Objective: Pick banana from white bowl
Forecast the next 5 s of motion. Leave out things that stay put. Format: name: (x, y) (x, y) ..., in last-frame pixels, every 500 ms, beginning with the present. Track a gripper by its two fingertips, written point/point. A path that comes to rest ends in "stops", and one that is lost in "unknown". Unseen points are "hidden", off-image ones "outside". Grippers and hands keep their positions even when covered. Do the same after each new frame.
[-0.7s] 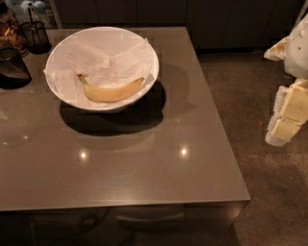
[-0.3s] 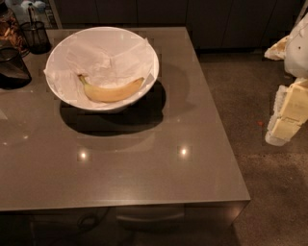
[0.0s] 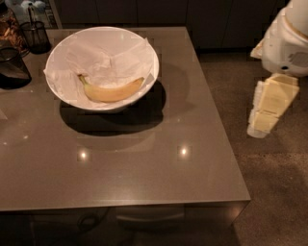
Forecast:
robot gripper with cream fingers: (256, 135)/(252, 121) (226, 121)/(222, 108) (211, 113)/(209, 100) (203, 107)/(201, 94) (192, 100)/(189, 88) (180, 93)/(177, 81) (162, 91)/(159, 79) (141, 91)/(138, 78) (130, 91)/(127, 77) (123, 92)/(121, 78) (115, 96)/(115, 81)

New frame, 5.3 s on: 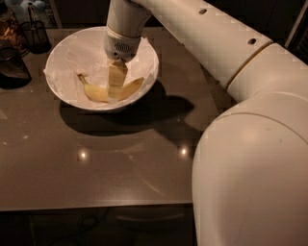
yellow banana: (111, 93) (111, 93) (111, 93) (111, 93) (111, 93) (111, 92) (112, 91) (110, 86) (109, 80) (106, 81) (103, 82)
robot gripper with cream fingers: (113, 101)/(113, 84) (113, 102)/(114, 86) (116, 102)/(117, 86) (116, 104)/(117, 88) (115, 105)/(116, 89) (116, 102)/(116, 90) (116, 101)/(116, 90) (116, 97)/(116, 85) (116, 92)/(116, 80) (118, 95)/(117, 81) (120, 98)/(119, 83)

